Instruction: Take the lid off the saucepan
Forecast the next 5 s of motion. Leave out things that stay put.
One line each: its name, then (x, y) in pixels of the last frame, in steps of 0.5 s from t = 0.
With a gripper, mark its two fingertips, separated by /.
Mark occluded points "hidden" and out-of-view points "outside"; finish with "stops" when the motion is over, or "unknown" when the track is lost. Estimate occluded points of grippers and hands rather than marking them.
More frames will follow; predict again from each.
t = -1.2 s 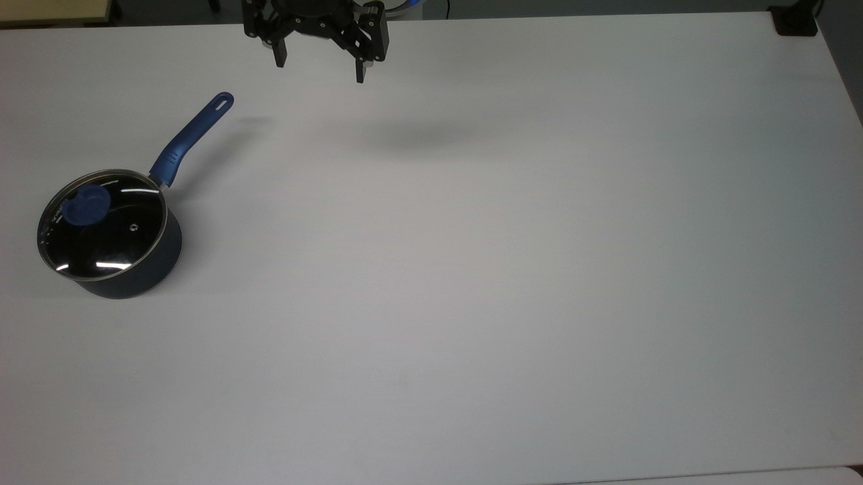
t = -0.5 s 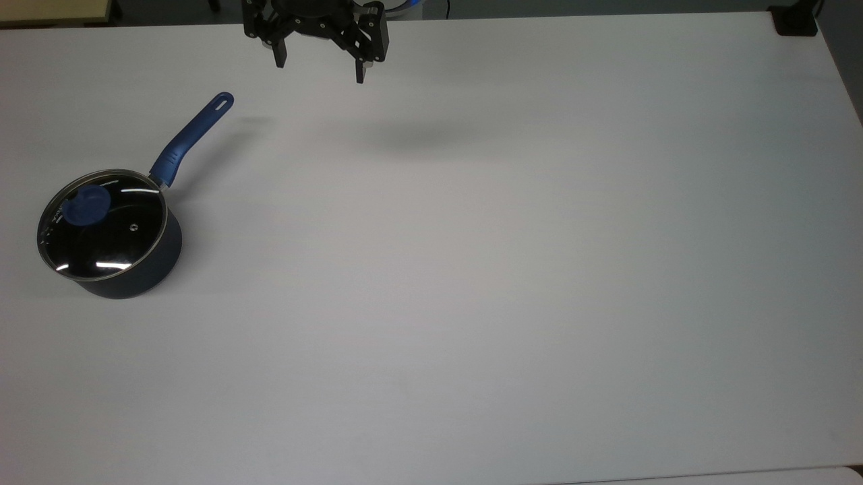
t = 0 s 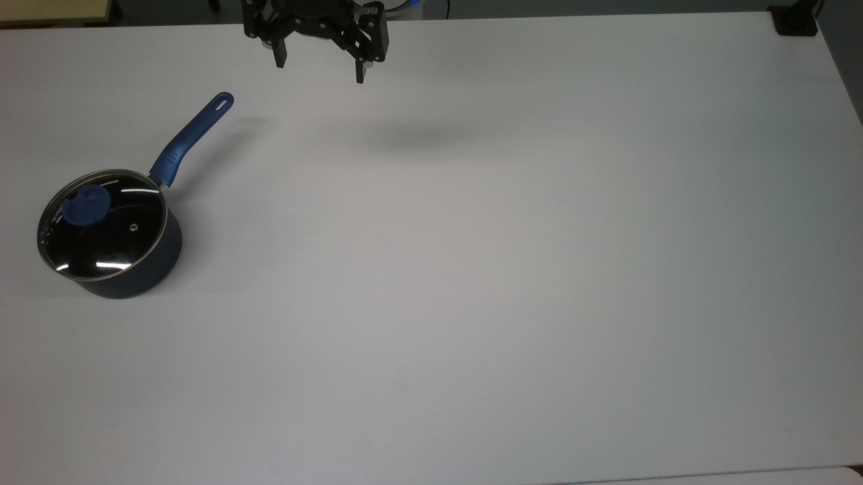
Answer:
glass lid with blue knob: (101, 225) (101, 225) (101, 225) (101, 225) (101, 225) (101, 225) (101, 225) (101, 225) (100, 224) (96, 223) (196, 206)
gripper: (284, 64)/(356, 78) (284, 64)/(356, 78) (279, 66)/(351, 80) (221, 97)/(289, 117) (192, 122)/(258, 146) (132, 145)/(193, 174) (51, 159)/(99, 194) (64, 179)/(109, 214) (72, 196)/(110, 225) (72, 200)/(100, 223) (161, 198)/(197, 214)

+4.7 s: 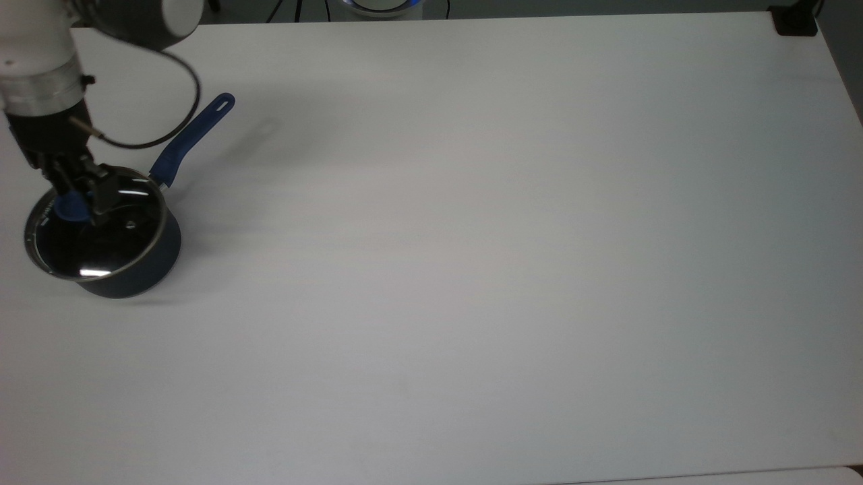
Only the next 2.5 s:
glass lid with blue knob: (94, 222) (251, 197) (368, 161) (372, 171) stops
gripper: (71, 199)/(102, 221) (226, 179)/(264, 190) (348, 147)/(385, 151) (353, 159)/(389, 163) (335, 158)/(392, 165) (326, 84)/(396, 95)

